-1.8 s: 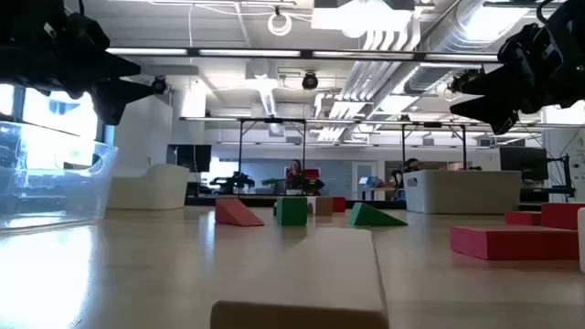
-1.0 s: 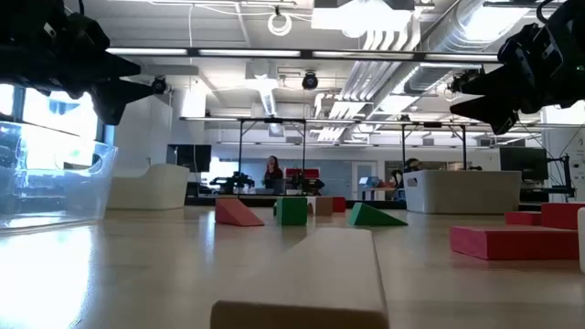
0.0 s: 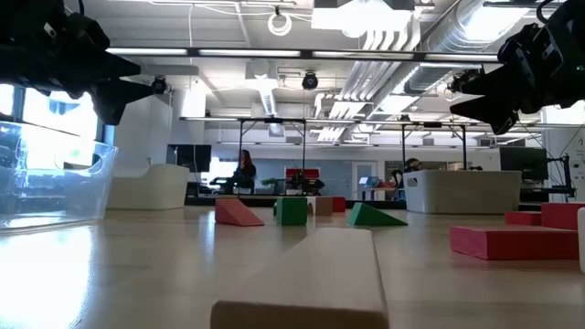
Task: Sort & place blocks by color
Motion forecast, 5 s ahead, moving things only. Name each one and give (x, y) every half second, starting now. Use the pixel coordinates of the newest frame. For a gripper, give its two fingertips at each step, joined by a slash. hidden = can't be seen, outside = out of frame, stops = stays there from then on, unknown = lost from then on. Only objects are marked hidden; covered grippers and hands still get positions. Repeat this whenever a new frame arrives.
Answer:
robot's left gripper: (154, 91)/(142, 73) (154, 91)/(142, 73) (154, 91)/(142, 73) (154, 91)/(142, 73) (154, 91)/(142, 73) (159, 86)/(152, 66) (162, 66)/(155, 44) outside (207, 12)/outside (228, 63)/(215, 53) (238, 99)/(217, 95)

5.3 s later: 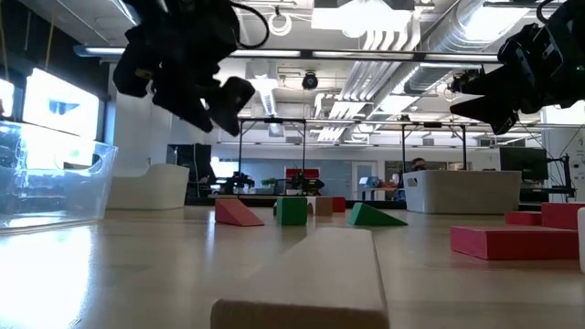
red wedge block: (236, 213) (236, 213) (236, 213) (239, 213) (240, 213) (242, 213) (254, 186) (243, 122) (186, 122) (164, 144) (142, 166)
robot's left gripper: (235, 135)/(210, 131) (242, 173)/(216, 173) (244, 197)/(219, 200) (246, 207)/(220, 210) (244, 217)/(218, 220) (236, 218)/(223, 219) (248, 186)/(239, 185) (232, 124)/(232, 123) (172, 124)/(178, 124) (147, 150)/(155, 151) (130, 175)/(139, 177)

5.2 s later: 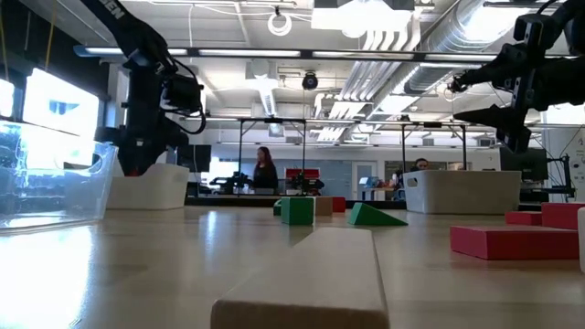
green wedge block: (374, 216) (374, 216) (374, 216) (374, 216) (374, 216) (374, 216) (374, 216) (374, 216) (374, 204) (373, 183) (379, 157)
robot's left gripper: (132, 181)/(140, 182) (130, 182)/(147, 183) (146, 159)/(163, 158) (162, 115)/(176, 110) (176, 102)/(189, 93) (181, 96)/(192, 86) (181, 95)/(192, 83) (181, 95)/(192, 84) (181, 95)/(192, 84) (181, 96)/(192, 86) (193, 91)/(203, 82)
robot's right gripper: (456, 86)/(454, 117) (452, 68)/(449, 100) (448, 45)/(442, 75) (425, 52)/(421, 81) (393, 63)/(389, 86) (382, 109)/(373, 124) (376, 164)/(361, 172) (369, 206)/(356, 208) (370, 223)/(360, 224) (364, 216)/(363, 220) (364, 159)/(368, 162)

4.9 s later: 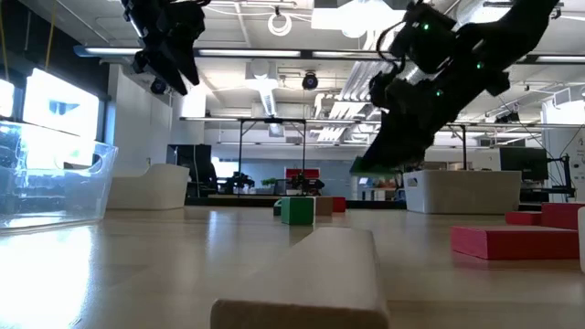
green wedge block: (373, 167) (405, 126) (442, 134) (456, 164) hidden hidden hidden hidden hidden hidden hidden
robot's left gripper: (187, 94)/(197, 85) (209, 82)/(218, 72) (209, 82)/(218, 73) (209, 82)/(218, 73) (213, 75)/(219, 63) (205, 71)/(209, 56) (198, 71)/(202, 56) (199, 71)/(202, 56) (198, 72)/(203, 59) (160, 81)/(169, 63) (147, 72)/(157, 52)
robot's right gripper: (361, 169)/(363, 173) (394, 123)/(400, 124) (436, 137)/(445, 138) (448, 173)/(458, 173) (446, 179)/(465, 181) (422, 144)/(437, 151) (390, 87)/(399, 102) (392, 42)/(398, 64) outside outside outside

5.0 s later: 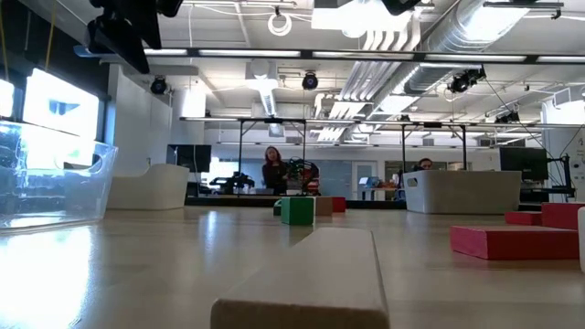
plain wooden block: (583, 239) (583, 239) (583, 239) hidden hidden hidden hidden hidden hidden (496, 203) (412, 159)
flat red rectangular block: (516, 243) (516, 243) (516, 243) (516, 243) (516, 243) (516, 243) (516, 243) (516, 243) (504, 241) (493, 239) (488, 238)
robot's left gripper: (147, 72)/(157, 52) (146, 72)/(156, 52) (146, 72)/(156, 52) (147, 72)/(156, 53) (148, 73)/(158, 54) (148, 73)/(158, 54) (149, 90)/(158, 75) (147, 96)/(154, 82) (140, 93)/(145, 78) (142, 93)/(146, 77) (170, 83)/(180, 61)
robot's right gripper: outside outside/(500, 3) outside outside outside outside outside outside outside outside (416, 155)/(390, 154)

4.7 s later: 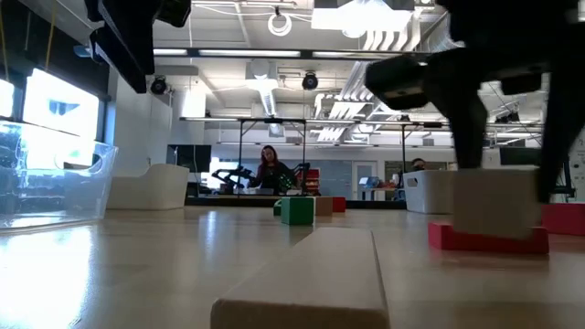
plain wooden block: (496, 203) (356, 130) (271, 76) (252, 36) (247, 28) (243, 21) (241, 20) (243, 22) (238, 29) (194, 55) (122, 67)
robot's left gripper: (144, 92)/(151, 76) (180, 79)/(191, 59) (185, 58)/(194, 38) (202, 40)/(205, 14) (216, 24)/outside (221, 25)/outside (231, 39)/(238, 8) (235, 32)/(239, 11) (234, 30)/(236, 18) (188, 55)/(190, 44) (98, 65)/(99, 56)
robot's right gripper: (534, 196)/(488, 195) (367, 131)/(349, 131) (284, 82)/(281, 82) (262, 43)/(264, 43) (249, 29)/(253, 28) (249, 29)/(253, 28) (246, 28)/(251, 27) (247, 28)/(251, 28) (243, 27)/(252, 28) (251, 34)/(263, 36) (262, 40)/(276, 55)

